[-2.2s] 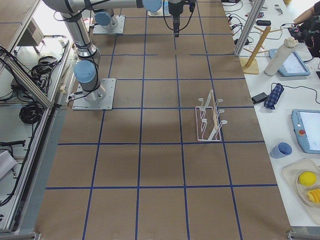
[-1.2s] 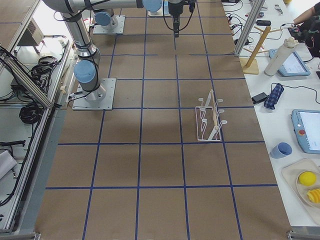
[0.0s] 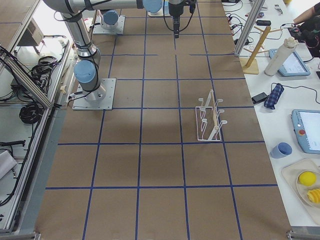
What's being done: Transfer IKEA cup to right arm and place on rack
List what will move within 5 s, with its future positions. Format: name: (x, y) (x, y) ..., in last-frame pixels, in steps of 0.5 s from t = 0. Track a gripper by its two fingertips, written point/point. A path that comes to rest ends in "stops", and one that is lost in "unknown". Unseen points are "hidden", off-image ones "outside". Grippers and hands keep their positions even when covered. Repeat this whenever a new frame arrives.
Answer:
robot's left gripper: outside outside outside outside outside/(167, 3) (171, 2)/(167, 4) (170, 3)/(168, 5) (169, 5)/(169, 5) outside outside outside
robot's right gripper: (177, 28)/(177, 38) (177, 28)/(177, 38) (177, 28)/(177, 38) (177, 28)/(177, 38) (177, 28)/(177, 38) (177, 28)/(177, 38) (177, 28)/(177, 38) (178, 30)/(178, 40) (180, 35)/(180, 46) (179, 38)/(179, 49) (176, 38)/(174, 51)

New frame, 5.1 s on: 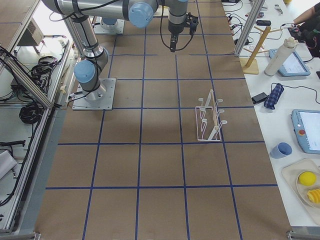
robot's left gripper: outside outside (178, 3)/(179, 3) (177, 8)/(177, 8) (175, 10)/(176, 10) (175, 11)/(175, 10) (175, 11)/(175, 11) (175, 11)/(175, 11) (175, 10)/(175, 10) (175, 10)/(175, 10) (174, 11)/(177, 8)
robot's right gripper: (174, 37)/(171, 51) (171, 26)/(164, 41) (176, 19)/(166, 33) (180, 13)/(169, 27) (182, 6)/(171, 19) (183, 4)/(173, 18) (185, 5)/(174, 19) (186, 5)/(175, 18) (185, 5)/(175, 18) (183, 6)/(176, 15) (184, 5)/(177, 15)

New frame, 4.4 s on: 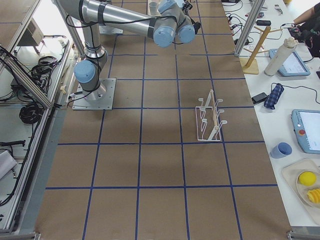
light blue cup: (179, 8) (180, 8) (181, 15) (183, 27) (185, 38) (196, 53) (199, 69) (199, 85) (200, 95) (202, 98) (201, 101)
robot's left gripper: (175, 10)/(175, 10) (174, 11)/(177, 8) (173, 10)/outside (169, 2)/outside outside outside outside outside stops
robot's right gripper: (183, 6)/(176, 15) (184, 6)/(177, 15) (186, 5)/(179, 14) (184, 13)/(179, 24) (189, 33)/(188, 43) (199, 47)/(200, 56) (206, 63)/(209, 71) (202, 81)/(205, 89) (200, 88)/(203, 97) (202, 91)/(205, 99) (203, 93)/(208, 103)

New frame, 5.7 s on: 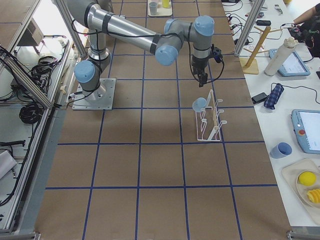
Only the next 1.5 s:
robot's right gripper: (196, 75)/(201, 87) (183, 46)/(187, 56) (175, 27)/(178, 36) (174, 26)/(177, 35)

